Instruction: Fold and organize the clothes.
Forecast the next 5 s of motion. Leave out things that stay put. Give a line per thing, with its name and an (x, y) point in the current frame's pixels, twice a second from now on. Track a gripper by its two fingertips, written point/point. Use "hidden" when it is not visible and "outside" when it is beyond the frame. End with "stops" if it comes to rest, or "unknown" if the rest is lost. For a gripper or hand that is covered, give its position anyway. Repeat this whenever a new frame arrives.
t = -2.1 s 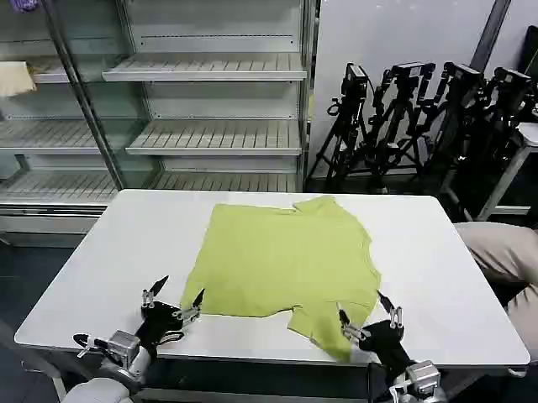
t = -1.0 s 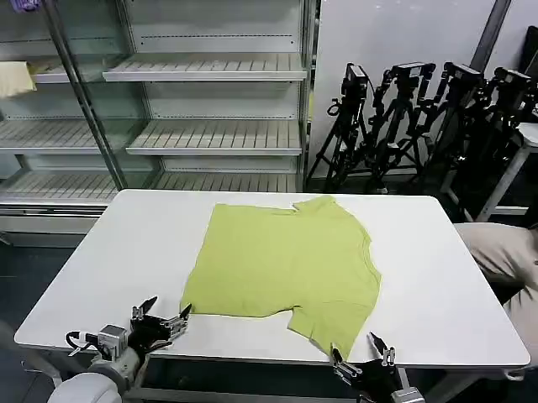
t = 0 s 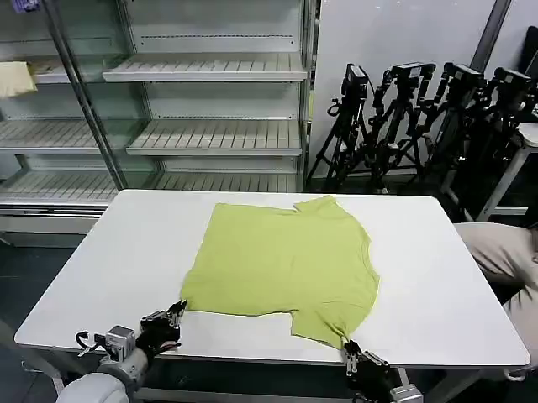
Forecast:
lime green T-shirt: (288, 264) (289, 259) (289, 251) (288, 246) (287, 242) stops
robot's left gripper: (185, 296)/(186, 296) (191, 268)/(191, 268) (197, 248)/(197, 248) (200, 243)/(201, 243) (198, 245)/(198, 245) (195, 246)/(196, 246) (179, 245)/(205, 248) (175, 248)/(202, 252) (189, 261)/(190, 261) (193, 266)/(193, 266) (191, 270)/(191, 270)
robot's right gripper: (345, 329)/(345, 329) (346, 289)/(346, 289) (340, 264)/(340, 264) (336, 253)/(336, 253) (334, 240)/(334, 240) (334, 238)/(334, 238) (329, 241)/(354, 234) (350, 255)/(378, 250) (372, 273)/(372, 273) (371, 281)/(371, 281) (376, 285)/(376, 285)

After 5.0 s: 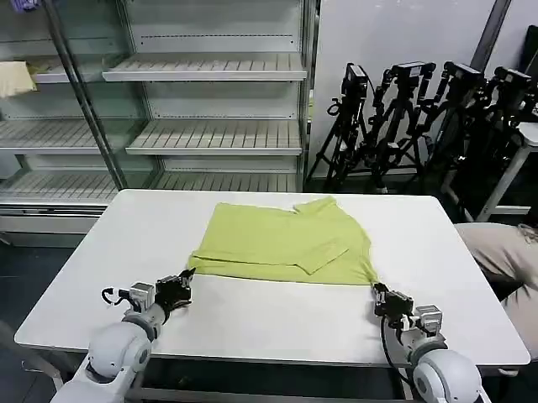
lime green T-shirt: (284, 243) (284, 267) (284, 282) (284, 285) (284, 285) (284, 285) (284, 285) (283, 283) (282, 284) (282, 292) (282, 296)
robot's left gripper: (191, 270)/(191, 270) (182, 297)/(182, 297) (146, 307)/(179, 314) (157, 263)/(189, 272) (183, 235)/(208, 242) (194, 230)/(212, 235) (207, 237)/(207, 237) (207, 236)/(208, 236) (198, 235)/(199, 235) (198, 257)/(199, 258) (185, 270)/(211, 277)
robot's right gripper: (376, 285)/(376, 285) (385, 310)/(385, 310) (383, 322)/(419, 314) (361, 263)/(392, 259) (320, 217)/(346, 214) (322, 218)/(339, 216) (329, 228)/(329, 228) (330, 226)/(330, 226) (336, 223)/(336, 223) (344, 246)/(344, 246) (329, 265)/(357, 260)

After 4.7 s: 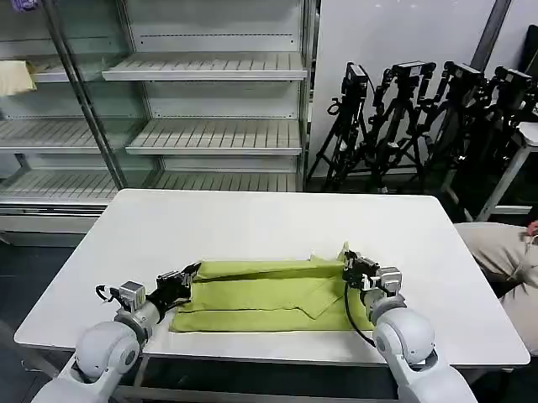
lime green T-shirt: (282, 296) (282, 296) (282, 297) (283, 298) (284, 297) (227, 289) (201, 283) (222, 282) (235, 280) stops
robot's left gripper: (198, 263)/(198, 263) (182, 269)/(209, 277) (178, 277)/(206, 281) (197, 291)/(198, 291) (194, 289)/(195, 289) (140, 280)/(141, 280) (116, 243)/(116, 243) (197, 250)/(197, 250) (244, 254)/(245, 254) (249, 243)/(276, 254) (207, 234)/(236, 239)
robot's right gripper: (344, 254)/(344, 254) (333, 264)/(361, 259) (336, 267)/(366, 260) (337, 273)/(367, 266) (335, 277)/(365, 270) (332, 278)/(362, 270) (339, 280)/(369, 272) (354, 280)/(385, 272) (361, 280)/(392, 273) stops

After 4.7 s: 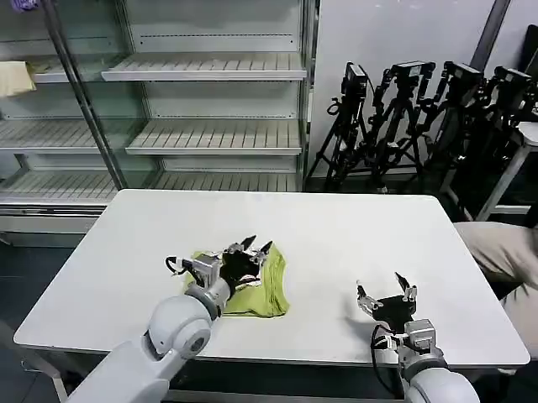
lime green T-shirt: (237, 283) (237, 283) (238, 283) (230, 283) (172, 280) (113, 274) (157, 285) (215, 297) (254, 283) (271, 290) (271, 292)
robot's left gripper: (247, 232)/(275, 241) (188, 250)/(217, 253) (196, 272)/(197, 272) (201, 279)/(201, 279) (135, 275)/(135, 275) (76, 228)/(76, 228) (202, 292)/(202, 293) (261, 278)/(261, 278) (281, 248)/(308, 267) (291, 223)/(322, 239) (226, 208)/(257, 221)
robot's right gripper: (360, 280)/(391, 272) (357, 278)/(388, 270) (358, 274)/(389, 267) (356, 274)/(388, 266) (350, 272)/(381, 264) (351, 276)/(382, 268) (351, 277)/(383, 269) (366, 252)/(400, 243) (373, 226)/(409, 217) (373, 220)/(409, 212) (360, 221)/(394, 214)

